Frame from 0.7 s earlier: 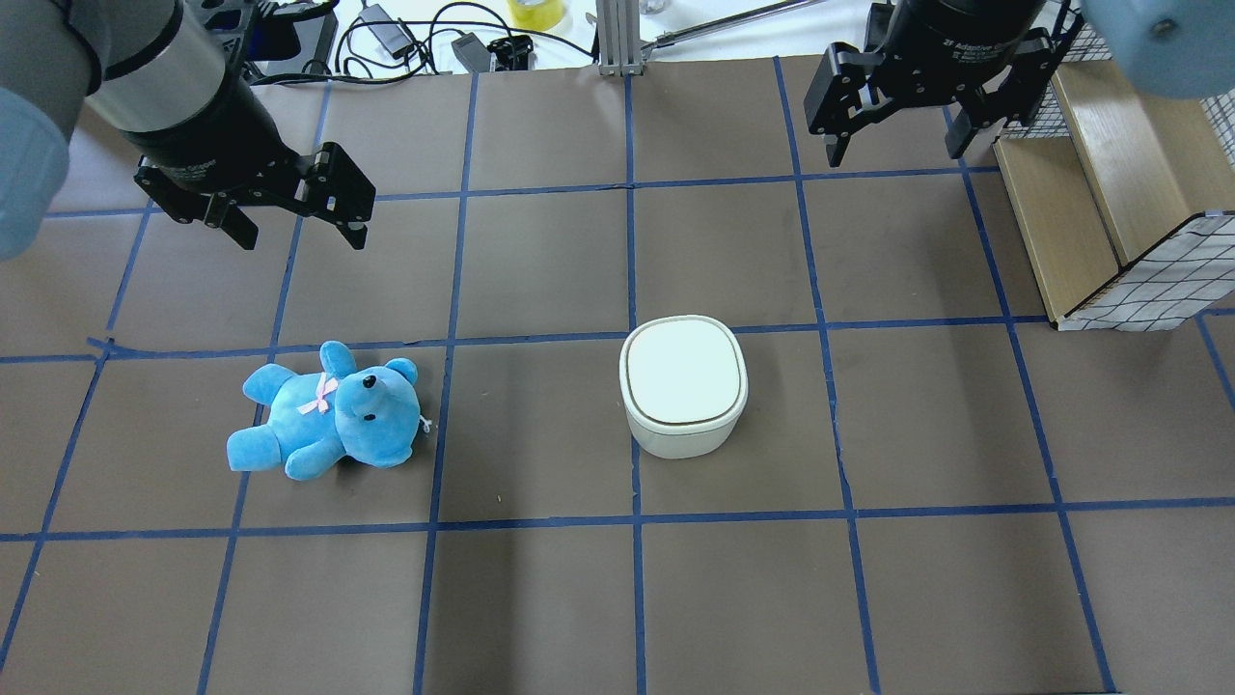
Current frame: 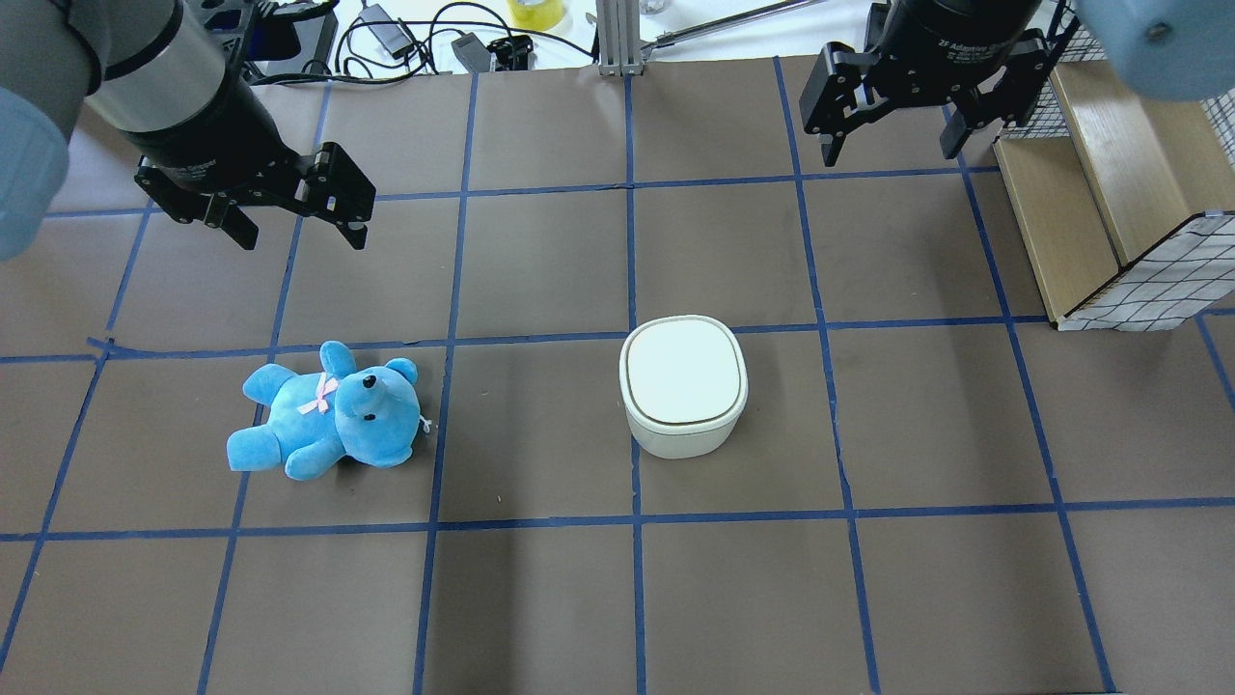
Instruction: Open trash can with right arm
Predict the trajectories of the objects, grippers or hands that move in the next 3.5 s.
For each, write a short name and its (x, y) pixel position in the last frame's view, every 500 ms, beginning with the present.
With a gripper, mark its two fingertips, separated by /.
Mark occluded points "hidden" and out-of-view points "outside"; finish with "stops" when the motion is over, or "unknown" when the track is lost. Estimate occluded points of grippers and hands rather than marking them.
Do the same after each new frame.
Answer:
white trash can lid: (681, 369) (681, 369) (681, 369) (680, 368) (671, 363) (662, 357) stops
robot's right gripper: (833, 156)/(942, 149) (771, 203)/(848, 205) (702, 310)/(702, 310) (710, 384)/(711, 384) (711, 393)/(712, 393) (696, 337)/(741, 335) (780, 196)/(887, 195) (810, 166)/(919, 166)

